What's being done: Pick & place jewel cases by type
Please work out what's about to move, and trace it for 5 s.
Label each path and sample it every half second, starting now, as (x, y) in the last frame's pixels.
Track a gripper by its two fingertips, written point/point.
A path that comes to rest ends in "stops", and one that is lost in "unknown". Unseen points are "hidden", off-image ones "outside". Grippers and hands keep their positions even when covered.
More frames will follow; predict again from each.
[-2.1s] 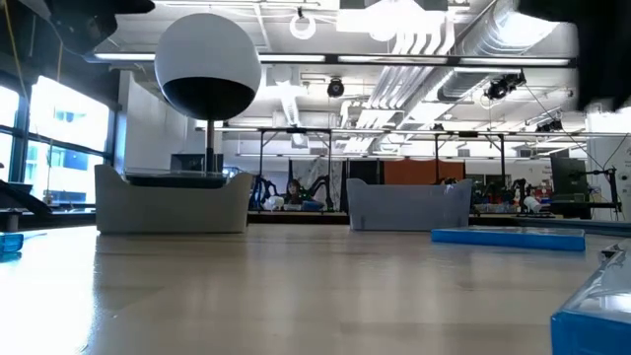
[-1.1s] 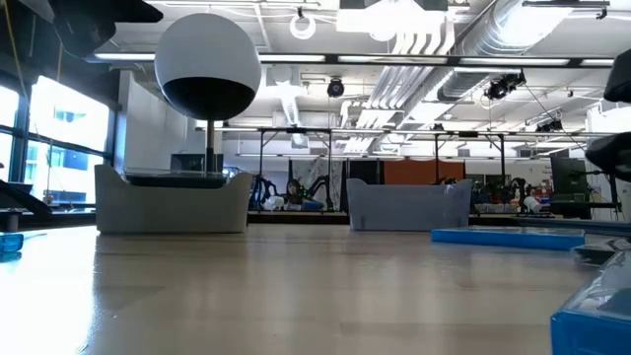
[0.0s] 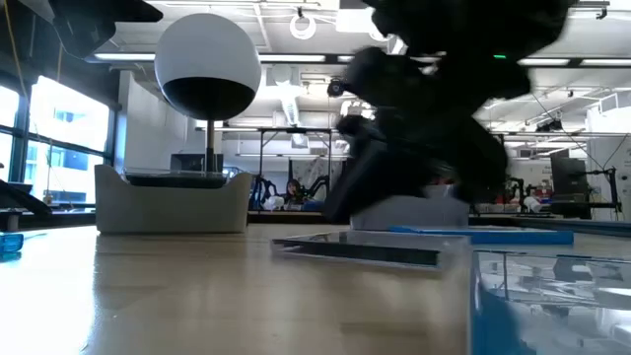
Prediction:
clear jewel case with black tray: (369, 248) (361, 248) (361, 248) (361, 248) (361, 248) (366, 248) (383, 246) (387, 246) (380, 245) (373, 240) (375, 228)
robot's left gripper: outside outside (223, 106)/(234, 75) (262, 185)/(280, 160) (274, 193)/(292, 168) (302, 223)/(323, 200) (306, 231)/(328, 208) (306, 232)/(328, 210) (305, 233)/(328, 210) (318, 222)/(340, 198) (324, 193)/(344, 167)
robot's right gripper: (328, 219)/(320, 210) (293, 156)/(284, 150) (442, 167)/(420, 159) (456, 188)/(432, 178) (462, 216)/(431, 200) (450, 234)/(420, 214) (465, 238)/(434, 216) (489, 234)/(456, 214) (462, 254)/(430, 231) (438, 248)/(409, 224) (436, 235)/(408, 210)

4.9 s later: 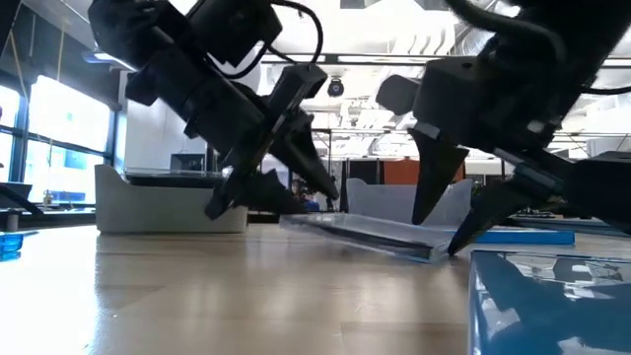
clear jewel case with black tray: (372, 236) (394, 213) (434, 248) (434, 246) (434, 244) (409, 244) (408, 244) (456, 243) (447, 234) (438, 210) (434, 214)
blue plastic disc case: (577, 306) (577, 306) (577, 305) (581, 304) (584, 302) (582, 302) (582, 302) (590, 301) (590, 300) (584, 302) (582, 303)
robot's left gripper: (321, 199)/(342, 174) (325, 183)/(344, 147) (288, 181)/(307, 131) (289, 194)/(310, 150) (285, 216)/(310, 186) (301, 214)/(324, 186) (314, 205)/(336, 175) (342, 227)/(368, 195) (344, 226)/(370, 195) (367, 171)/(395, 121) (370, 172)/(399, 124)
robot's right gripper: (434, 242)/(406, 217) (476, 187)/(440, 167) (598, 186)/(518, 166) (574, 240)/(499, 196) (546, 242)/(492, 208) (518, 201)/(477, 170) (516, 247)/(478, 222) (479, 252)/(445, 227) (483, 248)/(457, 226) (456, 167)/(450, 155) (481, 149)/(477, 140)

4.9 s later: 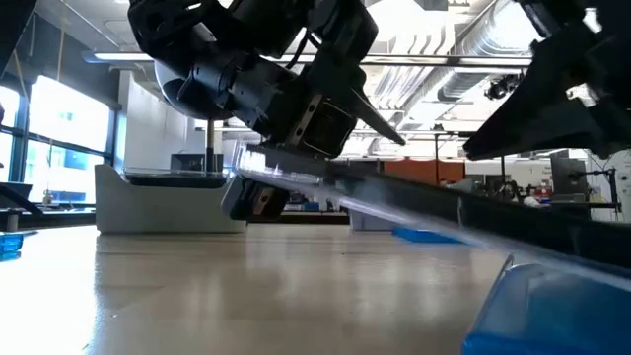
clear jewel case with black tray: (434, 210) (434, 228) (434, 266) (420, 270) (420, 270) (412, 211) (407, 131) (428, 92) (414, 97) (346, 118) (273, 121)
blue plastic disc case: (582, 303) (582, 303) (567, 303) (560, 301) (557, 299) (536, 291) (523, 286) stops
robot's left gripper: (374, 166)/(402, 116) (360, 184)/(390, 137) (307, 234)/(341, 196) (312, 243)/(347, 204) (312, 246)/(347, 206) (328, 235)/(363, 193) (375, 193)/(407, 145) (396, 162)/(422, 112) (409, 111)/(418, 68) outside outside
robot's right gripper: (470, 150)/(467, 146) outside/(604, 179) outside/(583, 238) (554, 245)/(486, 194) (599, 264)/(521, 210) (485, 242)/(442, 204) (450, 165)/(439, 150) (470, 132)/(461, 115) (496, 140)/(485, 125) (427, 148)/(421, 138) (348, 138)/(345, 131)

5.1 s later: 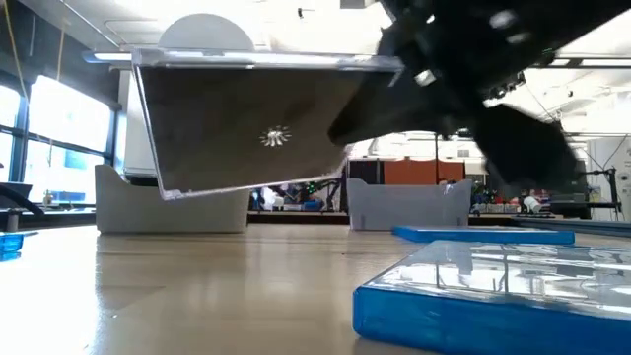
clear jewel case with black tray: (258, 120) (215, 81) (196, 85) (198, 114) (201, 142) (202, 161) stops
grey plastic bin: (174, 202) (174, 202) (174, 202) (180, 203) (186, 203) stops
robot's left gripper: outside outside outside outside outside outside outside outside outside (282, 110)/(304, 67) (351, 230)/(386, 188)
robot's right gripper: (333, 135)/(331, 129) (272, 105)/(272, 101) (240, 103)/(240, 100) (220, 144)/(220, 140) (227, 166)/(226, 156) (237, 145)/(235, 120) (354, 132)/(343, 103) (500, 165)/(480, 140) (549, 178)/(515, 177) outside outside

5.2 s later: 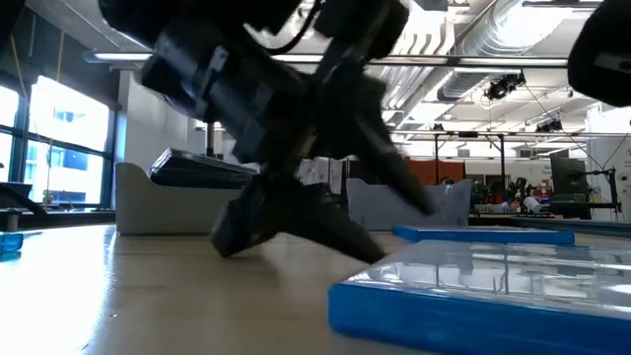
blue plastic disc case: (505, 285) (501, 271) (498, 256) (507, 216) (520, 158) (537, 72) (505, 79) (447, 93) (411, 130) (394, 175) (396, 192)
robot's left gripper: (387, 240)/(428, 191) (403, 242)/(450, 194) (398, 248)/(444, 203) (436, 225)/(478, 175) (486, 156)/(497, 137) (530, 40)/(531, 35) (499, 49)/(499, 49) (429, 45)/(430, 45) (382, 140)/(383, 140) (374, 142)/(375, 145) (375, 129)/(378, 137)
robot's right gripper: outside/(628, 249) outside/(575, 217) (601, 224)/(541, 158) outside/(561, 184) outside/(596, 146) outside outside outside outside outside outside

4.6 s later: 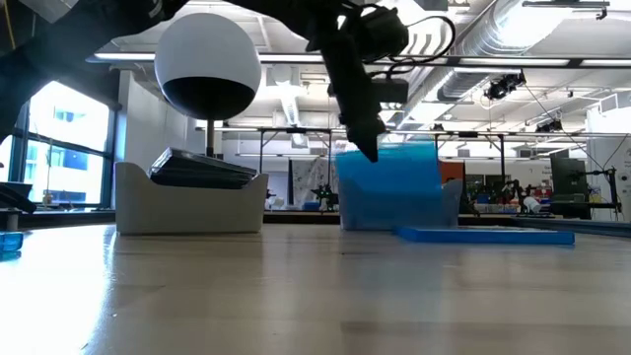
blue plastic disc case: (390, 183) (398, 195) (402, 201) stops
blue plastic disc case: (6, 243) (6, 243) (6, 243) (6, 243) (6, 243) (15, 245) (62, 250) (110, 253) (110, 253) (111, 253) (147, 255)
robot's left gripper: (373, 143)/(375, 148) (380, 117)/(383, 124) (381, 54)/(385, 57) (298, 9)/(303, 7) outside outside (80, 196)/(26, 193) (112, 185)/(94, 158) (0, 196)/outside (36, 214)/(57, 204) (73, 242)/(98, 222)
robot's right gripper: outside outside (588, 62)/(562, 40) (438, 189)/(432, 168) (371, 169)/(371, 154) (372, 171)/(370, 153) (324, 140)/(320, 128) (344, 147)/(321, 134) (349, 140)/(326, 130) (354, 156)/(325, 138) (310, 222)/(283, 186)

